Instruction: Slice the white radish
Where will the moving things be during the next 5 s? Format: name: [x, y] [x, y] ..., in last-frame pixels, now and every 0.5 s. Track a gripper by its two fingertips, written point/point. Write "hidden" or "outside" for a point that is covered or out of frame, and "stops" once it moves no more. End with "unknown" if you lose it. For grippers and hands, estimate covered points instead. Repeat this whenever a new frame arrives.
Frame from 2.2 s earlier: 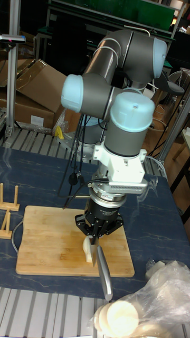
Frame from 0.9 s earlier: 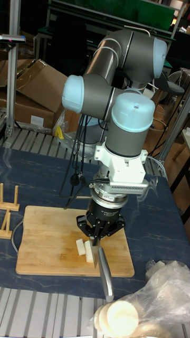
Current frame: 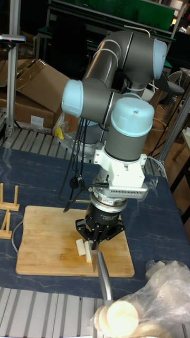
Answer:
steel kitchen knife: [98, 255] [98, 256] [97, 257] [97, 258] [96, 260] [95, 261] [95, 263] [94, 258] [93, 254] [96, 255] [98, 255]
short white radish slice: [80, 247] [80, 247] [80, 247] [80, 247] [80, 247] [80, 247] [80, 247] [77, 249] [73, 251] stops
white radish slice: [89, 252] [89, 252] [89, 252] [89, 252] [88, 252] [88, 252] [88, 252] [86, 249] [85, 246] [87, 246] [89, 246]
long white radish slice: [92, 252] [92, 252] [92, 252] [92, 252] [92, 252] [92, 252] [92, 252] [90, 254] [88, 255] stops
rounded white radish chunk: [94, 252] [94, 252] [94, 252] [94, 252] [95, 252] [95, 252] [95, 252] [93, 254] [91, 255] stops
black two-finger gripper: [93, 249]/[95, 249] [92, 250]/[95, 250] [92, 250]/[95, 250] [92, 252]/[94, 252] [91, 254]/[94, 254] [91, 255]/[94, 255] [91, 256]/[94, 256] [90, 252]/[92, 252] [89, 248]/[91, 249] [91, 249]/[93, 249] [93, 249]/[96, 249]

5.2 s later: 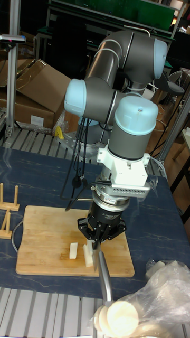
steel kitchen knife: [99, 255] [98, 257] [97, 258] [97, 259] [96, 261] [95, 263] [95, 261] [94, 255] [95, 252] [97, 254] [98, 256]
short white radish slice: [73, 251] [73, 251] [73, 251] [73, 251] [73, 251] [73, 251] [72, 250] [70, 250] stops
white radish slice: [90, 246] [89, 248] [89, 249] [88, 250] [88, 251] [87, 252] [87, 251] [86, 246] [87, 243] [88, 246] [89, 247]
long white radish slice: [88, 255] [88, 255] [88, 255] [88, 255] [88, 255] [88, 255] [88, 254] [87, 250] [88, 248] [89, 250] [90, 252]
black two-finger gripper: [94, 249]/[96, 249] [93, 250]/[95, 251] [93, 252]/[95, 252] [92, 253]/[95, 253] [92, 254]/[94, 254] [91, 256]/[94, 256] [91, 254]/[93, 255] [90, 248]/[93, 248] [91, 245]/[93, 246] [93, 248]/[95, 248] [93, 250]/[96, 250]

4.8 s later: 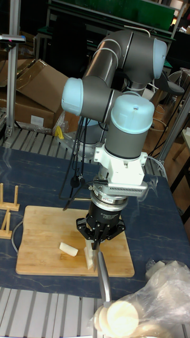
steel kitchen knife: [98, 256] [97, 257] [97, 260] [96, 263] [95, 263] [94, 259] [91, 254] [89, 249] [88, 245] [76, 233] [67, 223]
short white radish slice: [69, 249] [69, 249] [70, 249] [71, 249] [71, 248] [66, 247] stops
white radish slice: [89, 247] [89, 248] [66, 248] [44, 249] stops
long white radish slice: [90, 251] [90, 253] [89, 255] [87, 256] [81, 256] [75, 258] stops
rounded white radish chunk: [90, 258] [90, 258] [90, 258] [90, 258] [89, 257] [86, 257] stops
black two-finger gripper: [94, 249]/[96, 249] [93, 251]/[95, 252] [93, 254]/[95, 254] [92, 256]/[95, 256] [91, 257]/[94, 257] [89, 252]/[92, 253] [87, 247]/[90, 248] [85, 242]/[88, 242] [83, 238]/[86, 238] [71, 227]/[74, 227] [64, 217]/[66, 217]

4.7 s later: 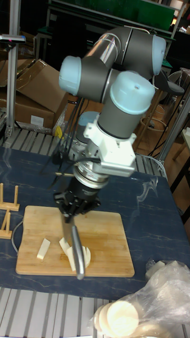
steel kitchen knife: [71, 229] [65, 220] [51, 212] [36, 204] [30, 202] [27, 200] [24, 199] [18, 200] [13, 201] [7, 203] [5, 206]
black two-finger gripper: [66, 222]/[69, 223] [62, 213]/[64, 214] [48, 206]/[51, 206] [33, 199]/[36, 199] [28, 196]/[31, 197] [26, 194]/[29, 195] [23, 193]/[26, 193] [18, 194]/[21, 195] [12, 196]/[14, 197] [5, 199]/[8, 200] [3, 204]/[6, 205]

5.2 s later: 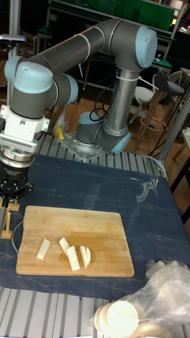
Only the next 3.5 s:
steel kitchen knife: [4, 208] [4, 209] [5, 211] stops
black two-finger gripper: [3, 206]/[6, 207] [3, 209]/[6, 209] [3, 211]/[6, 212] [3, 211]/[10, 211] [4, 209]/[14, 210] [10, 203]/[21, 204] [19, 194]/[29, 195] [56, 202]/[62, 203]

